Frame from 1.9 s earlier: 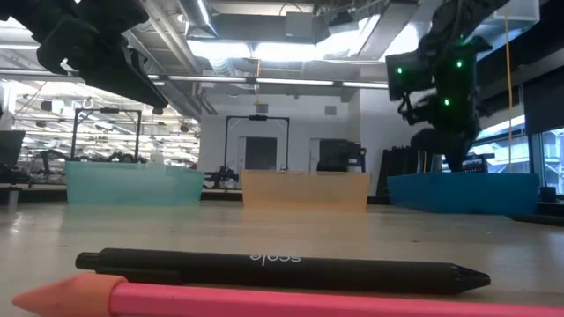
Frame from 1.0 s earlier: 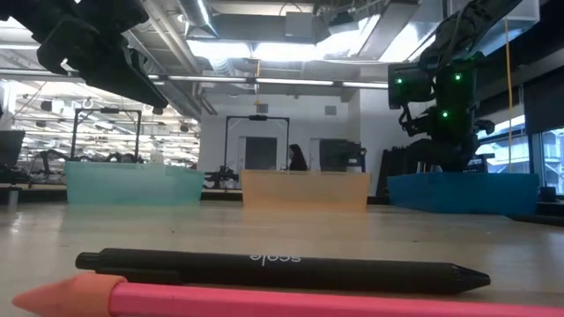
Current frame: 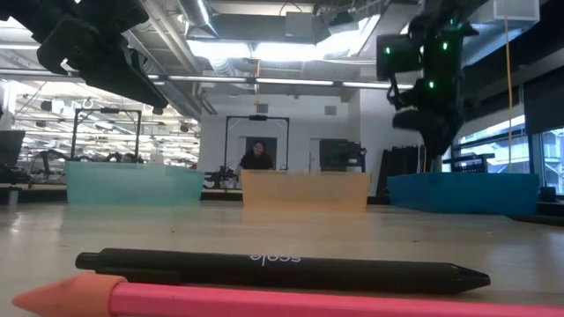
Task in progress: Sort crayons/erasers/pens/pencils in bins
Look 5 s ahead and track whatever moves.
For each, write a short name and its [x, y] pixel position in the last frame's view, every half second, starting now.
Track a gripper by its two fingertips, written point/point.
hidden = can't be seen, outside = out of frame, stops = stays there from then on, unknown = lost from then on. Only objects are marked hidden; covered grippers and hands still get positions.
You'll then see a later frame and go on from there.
black pen: [555, 221] [555, 221] [555, 221] [555, 221] [555, 221] [558, 221] [554, 221] [546, 221] [527, 214] [467, 181] [408, 148]
robot's left gripper: [166, 105]/[162, 105] [166, 105]/[162, 105] [162, 102]/[157, 101] [164, 82]/[156, 78] stops
robot's right gripper: [433, 158]/[440, 155] [469, 137]/[477, 136] [539, 140]/[551, 139] outside outside outside outside outside outside [553, 228]/[561, 229] [436, 165]/[442, 167]

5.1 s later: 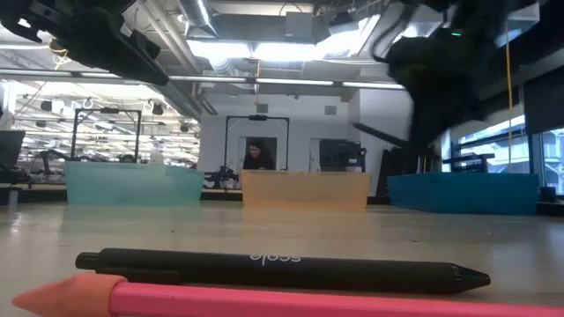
black pen: [396, 141] [329, 97] [309, 128] [311, 163] [309, 170] [309, 170] hidden hidden hidden hidden hidden
robot's left gripper: [165, 82]/[157, 79] [172, 84]/[166, 82] [176, 83]/[171, 81] [178, 85]/[173, 83] [178, 85]/[174, 83] [181, 86]/[178, 85] [182, 89]/[180, 87] [153, 120]/[151, 118] [85, 129]/[77, 123] outside outside
robot's right gripper: [409, 150]/[414, 153] [337, 108]/[341, 110] [319, 140]/[322, 141] [325, 178]/[327, 177] [322, 183]/[325, 182] [321, 183]/[326, 182] [321, 166]/[326, 164] [303, 99]/[303, 102] [324, 68]/[318, 76] [327, 56]/[320, 65] [327, 56]/[320, 66]

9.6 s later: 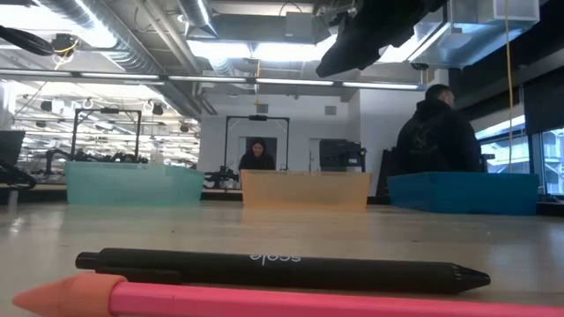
red mechanical pencil: hidden hidden hidden [39, 120] [76, 119] [81, 120] [80, 119] [81, 119] [83, 119] stops
robot's left gripper: outside outside outside [59, 118]/[58, 118] [100, 121]/[100, 121] [101, 121]/[100, 121] [101, 121]/[100, 121] [103, 120]/[103, 120] [105, 119]/[105, 119] [110, 120]/[110, 120] [110, 120]/[109, 120]
robot's right gripper: [326, 64]/[319, 73] [326, 64]/[319, 73] [326, 64]/[319, 73] [298, 87]/[291, 91] [190, 98]/[190, 94] [141, 116]/[146, 110] [138, 113]/[141, 108] [132, 102]/[136, 98] [125, 115]/[130, 110] [132, 120]/[136, 114] [131, 119]/[134, 116]

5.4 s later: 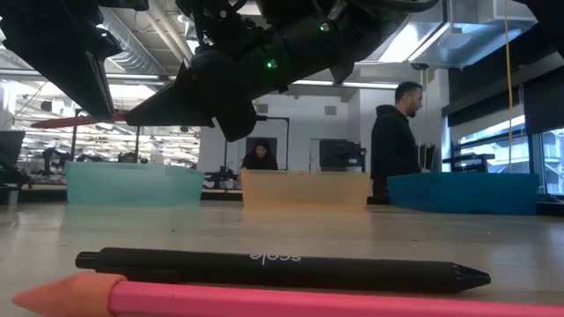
red mechanical pencil: [86, 120] [86, 120] [101, 126] [130, 132] [215, 127] [341, 100] [418, 120] [453, 158] [455, 173] hidden hidden
robot's left gripper: [110, 121]/[109, 121] [114, 122]/[110, 121] [117, 118]/[112, 118] [107, 106]/[99, 107] [120, 70]/[114, 70] [128, 65]/[123, 65] [140, 58]/[136, 58] [156, 67]/[155, 67] [156, 68]/[155, 68] [156, 68]/[155, 68] [144, 85]/[143, 84]
robot's right gripper: [132, 118]/[133, 116] [132, 118]/[133, 116] [143, 122]/[145, 121] [160, 140]/[162, 138] [235, 119]/[237, 118] [355, 90]/[357, 89] [427, 117]/[430, 115] [454, 165]/[458, 163] [454, 179]/[457, 178] [451, 181]/[458, 178] [441, 174]/[450, 169]

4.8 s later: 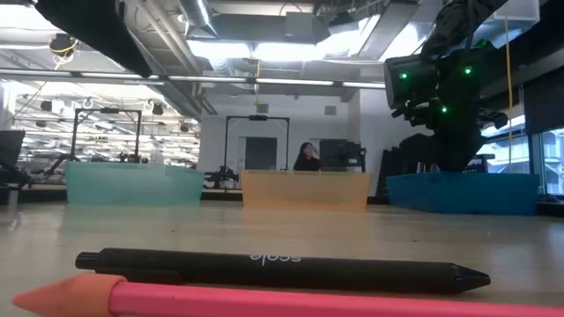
robot's left gripper: [150, 76]/[149, 75] [119, 103]/[119, 101] [60, 107]/[61, 104] outside outside outside outside outside stops
robot's right gripper: [447, 178]/[456, 173] [420, 157]/[429, 154] [370, 103]/[379, 103] outside/[341, 11] outside outside outside stops

